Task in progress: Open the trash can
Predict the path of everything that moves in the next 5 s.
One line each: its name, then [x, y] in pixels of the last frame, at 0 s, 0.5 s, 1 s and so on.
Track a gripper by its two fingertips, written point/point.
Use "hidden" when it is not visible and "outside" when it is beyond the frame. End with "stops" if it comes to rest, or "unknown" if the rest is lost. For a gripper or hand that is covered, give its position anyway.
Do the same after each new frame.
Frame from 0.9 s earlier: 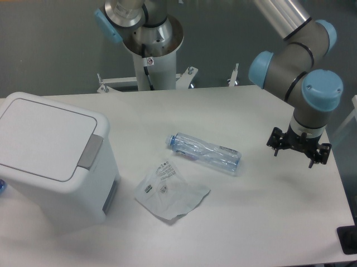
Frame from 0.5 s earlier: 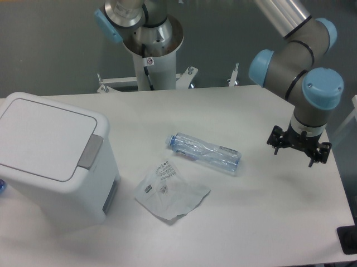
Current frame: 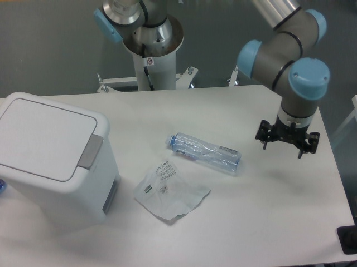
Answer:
gripper: [299, 156]/[266, 147] [278, 156]/[244, 154] [237, 157]/[201, 156] [196, 152]/[155, 153] [149, 154]/[105, 151] [137, 160]/[94, 156] [133, 162]/[91, 158] [134, 165]/[92, 160] [146, 168]/[102, 165] [162, 155]/[117, 153] [252, 152]/[211, 153]

